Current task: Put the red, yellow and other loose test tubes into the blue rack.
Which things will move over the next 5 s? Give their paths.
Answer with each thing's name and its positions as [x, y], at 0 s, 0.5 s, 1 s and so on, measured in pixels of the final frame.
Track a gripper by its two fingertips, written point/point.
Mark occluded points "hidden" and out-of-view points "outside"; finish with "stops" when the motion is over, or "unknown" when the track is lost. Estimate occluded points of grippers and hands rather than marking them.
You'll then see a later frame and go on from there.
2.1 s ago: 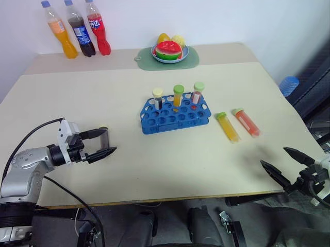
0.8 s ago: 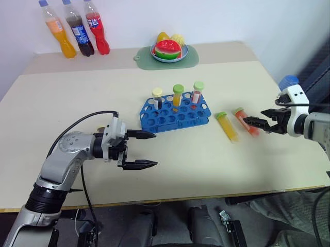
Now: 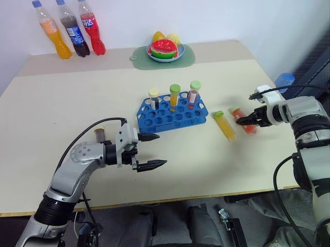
red test tube with light green cap: [244, 121] [256, 121] [227, 97] [201, 93] [194, 98] [200, 99] [198, 100] [199, 104] [200, 107] stops
yellow test tube with green cap: [225, 126] [227, 127] [223, 125] [224, 126] [224, 126] [224, 126] [224, 126] [224, 126] [224, 126] [225, 126] [227, 132]
left gripper: [160, 136]/[168, 161] [161, 128]/[171, 149] [156, 116]/[169, 133] [152, 111]/[167, 126] [148, 111]/[164, 126] [148, 111]/[164, 126] [152, 112]/[167, 127] [156, 113]/[171, 129] [160, 115]/[174, 131] [160, 120]/[174, 135] [159, 120]/[173, 136]
right gripper: [236, 122]/[247, 118] [249, 123]/[258, 117] [219, 99]/[230, 94] [194, 92]/[205, 90] [188, 97]/[199, 94] [194, 97]/[205, 95] [197, 102]/[210, 99] [207, 113]/[222, 107] [214, 123]/[230, 116] [215, 127]/[226, 122] [219, 134]/[225, 125]

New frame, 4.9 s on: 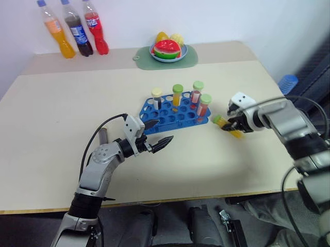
yellow test tube with green cap: [228, 127] [203, 126] [173, 101] [176, 105] [179, 110] [183, 112] stops
dark test tube with cream cap: [104, 141] [101, 141] [101, 141] [102, 141] [102, 141] [105, 141] [106, 141] [113, 136] [148, 99] [165, 109] [164, 111]
left gripper: [159, 120]/[174, 136] [153, 120]/[167, 136] [142, 120]/[153, 133] [130, 119]/[137, 129] [119, 118]/[121, 124] [107, 122]/[104, 127] [110, 130]/[102, 134] [119, 128]/[110, 132] [150, 89]/[156, 92] [167, 99]/[173, 105] [152, 105]/[161, 114]
right gripper: [221, 128]/[228, 120] [195, 126]/[202, 118] [169, 105]/[180, 98] [179, 127]/[189, 114] [189, 149]/[198, 129] [196, 167]/[202, 141] [194, 172]/[199, 143] [192, 170]/[197, 142] [192, 165]/[200, 139] [193, 163]/[205, 139] [200, 159]/[215, 139]

